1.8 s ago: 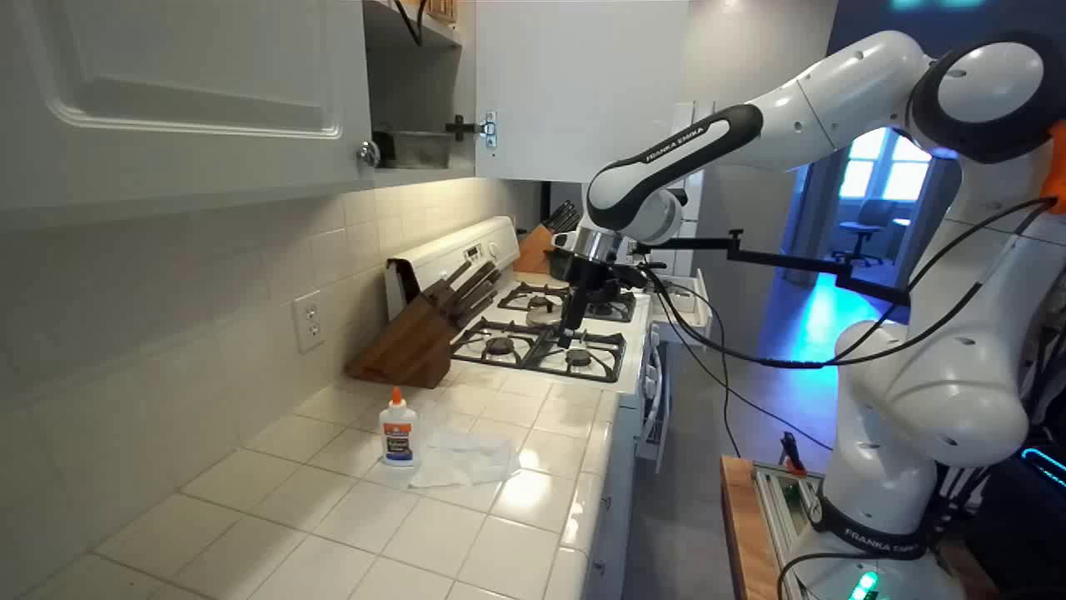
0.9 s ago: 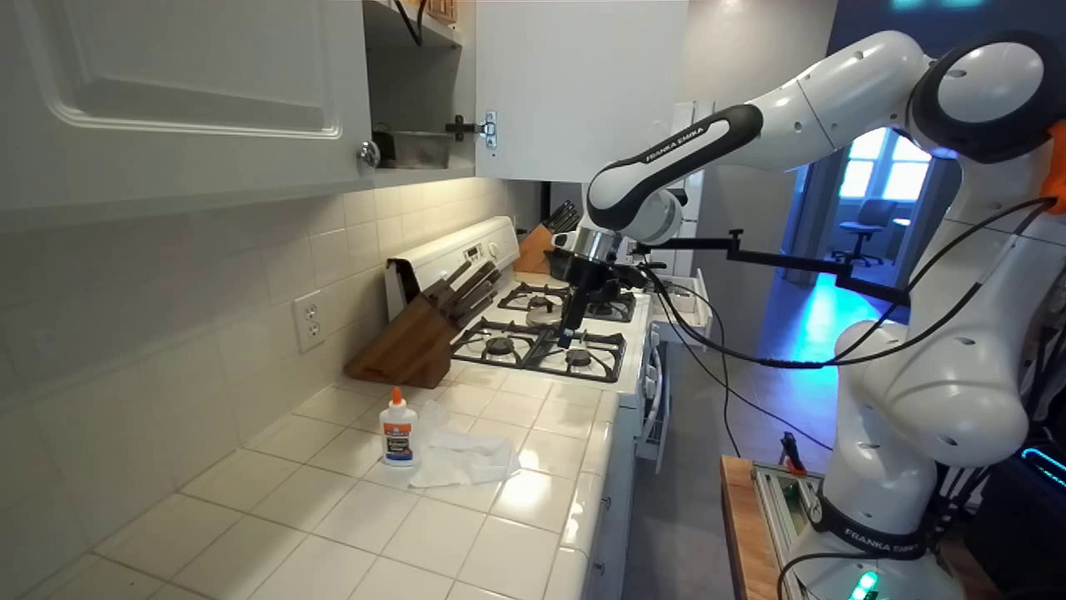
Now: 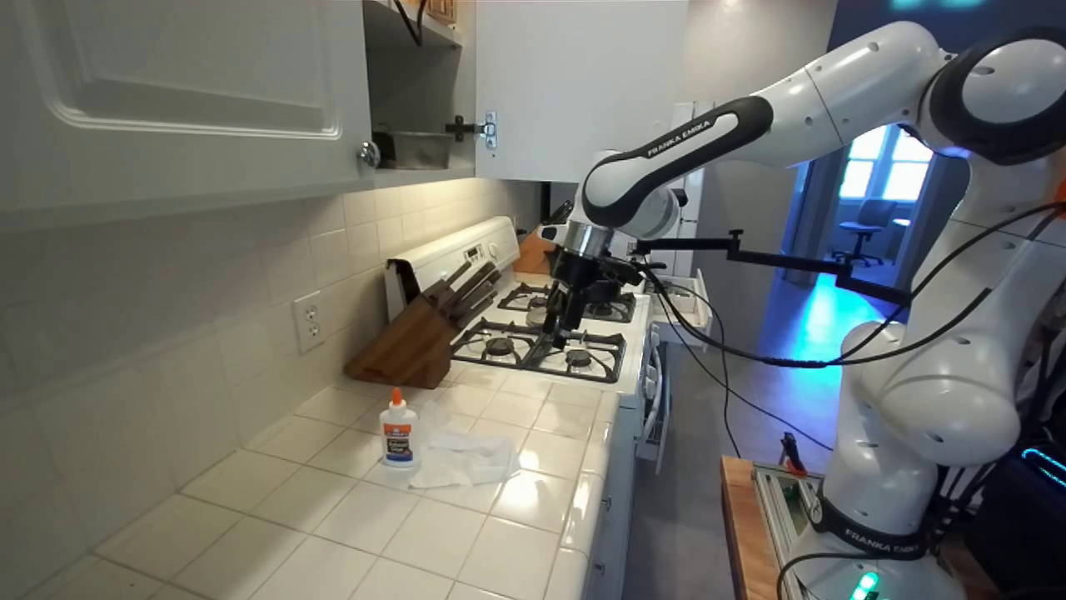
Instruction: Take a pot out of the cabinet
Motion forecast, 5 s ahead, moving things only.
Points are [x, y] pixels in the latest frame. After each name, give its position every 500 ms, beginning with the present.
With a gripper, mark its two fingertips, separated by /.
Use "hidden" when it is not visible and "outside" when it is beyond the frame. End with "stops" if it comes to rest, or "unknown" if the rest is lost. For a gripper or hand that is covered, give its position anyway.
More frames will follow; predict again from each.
gripper: [548, 333]/[558, 347] [523, 296]/[535, 315] [518, 245]/[531, 268] [518, 200]/[528, 220] [518, 194]/[529, 213] [516, 162]/[527, 185] [505, 138]/[521, 162] [486, 132]/[506, 160] [468, 129]/[491, 158] [449, 126]/[473, 156] [437, 125]/[462, 156]

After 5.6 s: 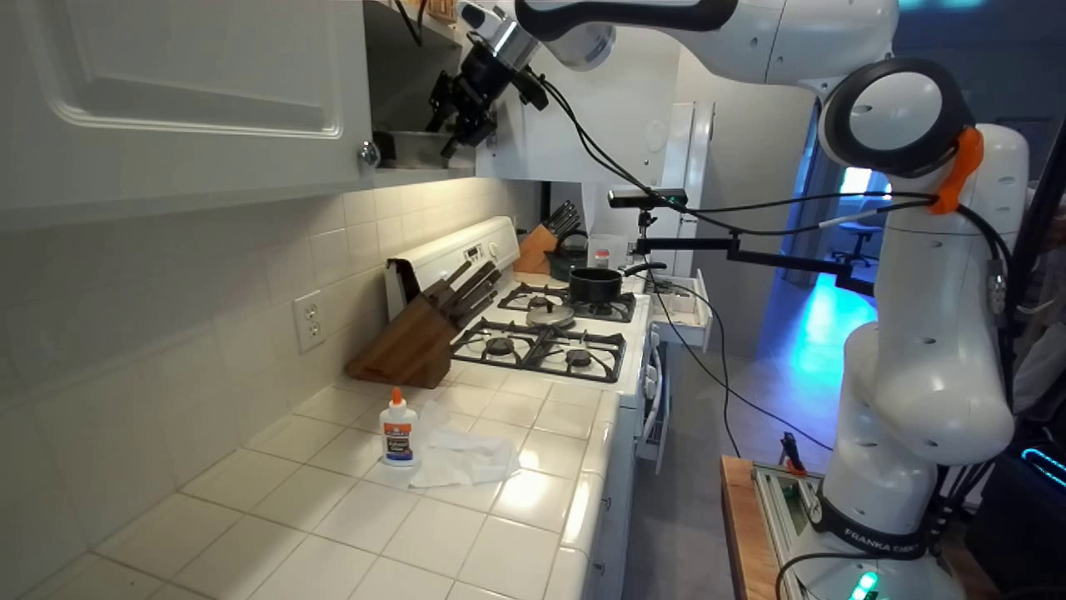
metal saucepan with black handle: [411, 150] [409, 144] [410, 143] [419, 142] [434, 146] [450, 152] [466, 158] [474, 165] [481, 188] [495, 232] [505, 279]
gripper: [430, 136]/[446, 156] [434, 148]/[437, 152] [437, 150]/[439, 152] [447, 146]/[448, 148] [465, 154]/[467, 156] [482, 161]/[484, 163] [496, 169]/[498, 171] [506, 177]/[508, 179] [514, 199]/[516, 201] [530, 237]/[532, 239] [540, 282]/[543, 284]

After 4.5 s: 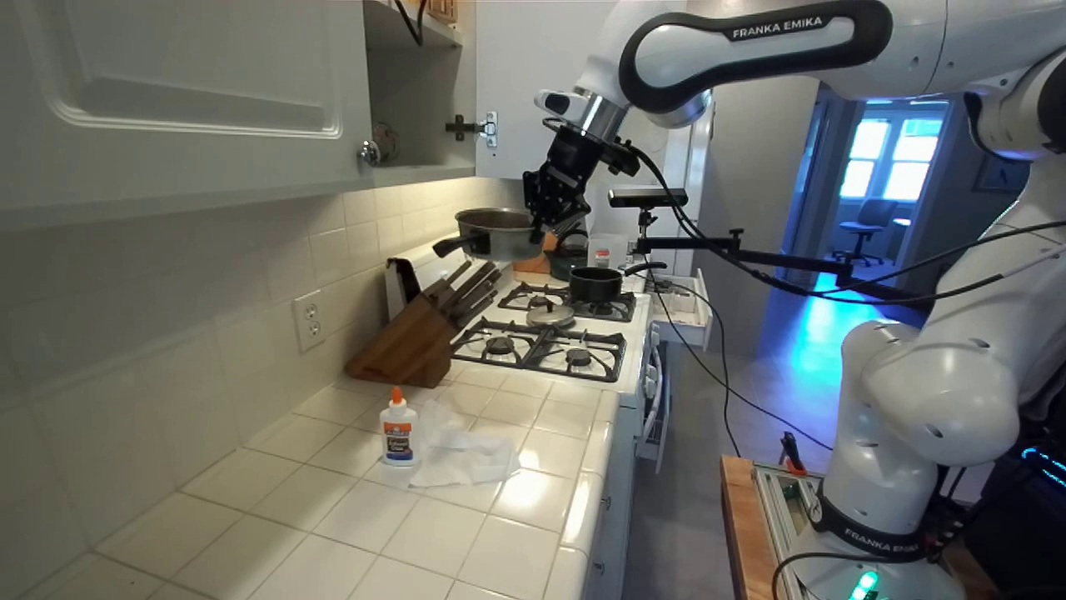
metal saucepan with black handle: [496, 235] [506, 282] [508, 313] [505, 331] [500, 342] [499, 344] [497, 347] [493, 349] [491, 354] [492, 362] [493, 377]
gripper: [531, 241]/[534, 242] [540, 285]/[543, 286] [543, 312]/[546, 313] [534, 329]/[537, 330] [518, 345]/[519, 346] [517, 347]/[519, 348] [517, 347]/[519, 348] [513, 352]/[514, 354] [505, 356]/[506, 358] [501, 365]/[502, 367] [502, 381]/[502, 382]

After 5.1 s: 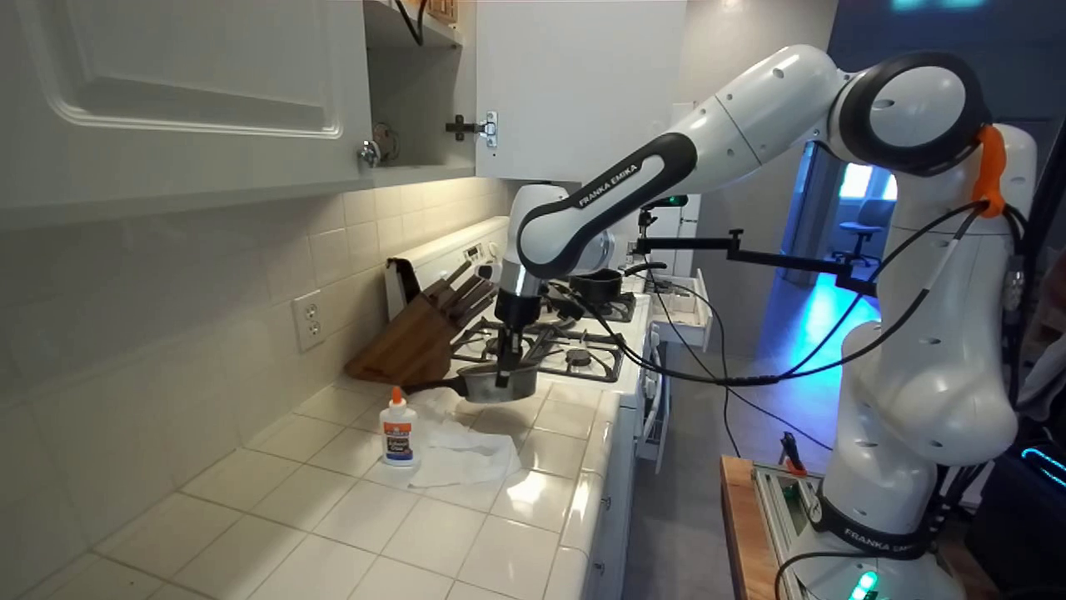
gripper: [501, 384]/[501, 385] [498, 389]/[498, 391] [496, 395]/[496, 396] [496, 395]/[496, 397] [496, 397]/[496, 399] [494, 402]/[494, 403] [492, 403]/[491, 404] [489, 401]/[489, 403] [490, 405]/[490, 407] [493, 408]/[492, 412] [499, 409]/[494, 427]

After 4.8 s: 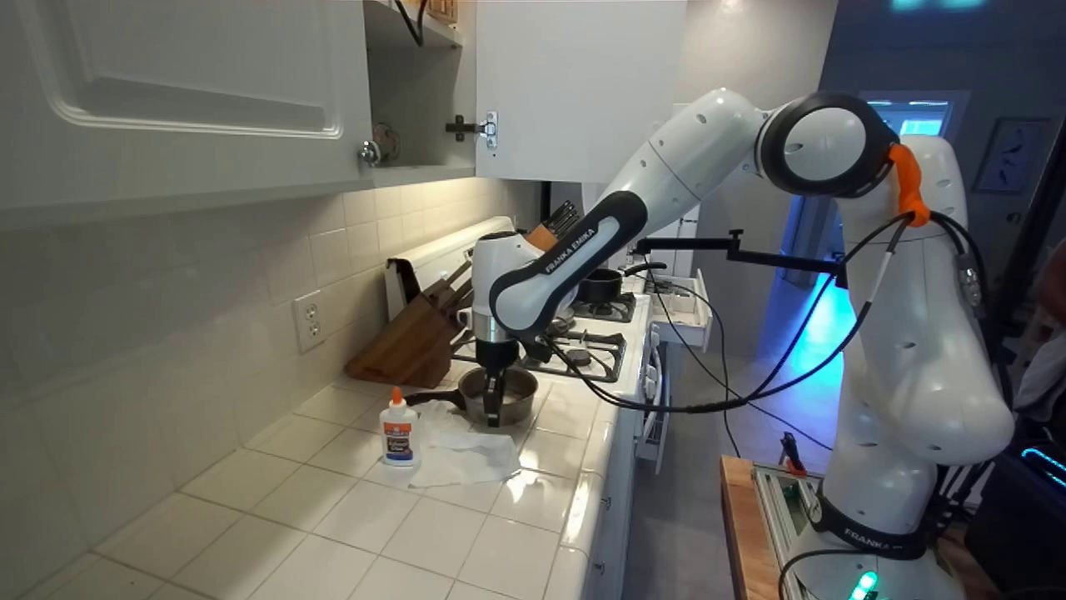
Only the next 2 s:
gripper: [498, 412]/[495, 424] [496, 397]/[489, 422] [496, 381]/[489, 405] [504, 369]/[489, 392] [515, 352]/[499, 374]

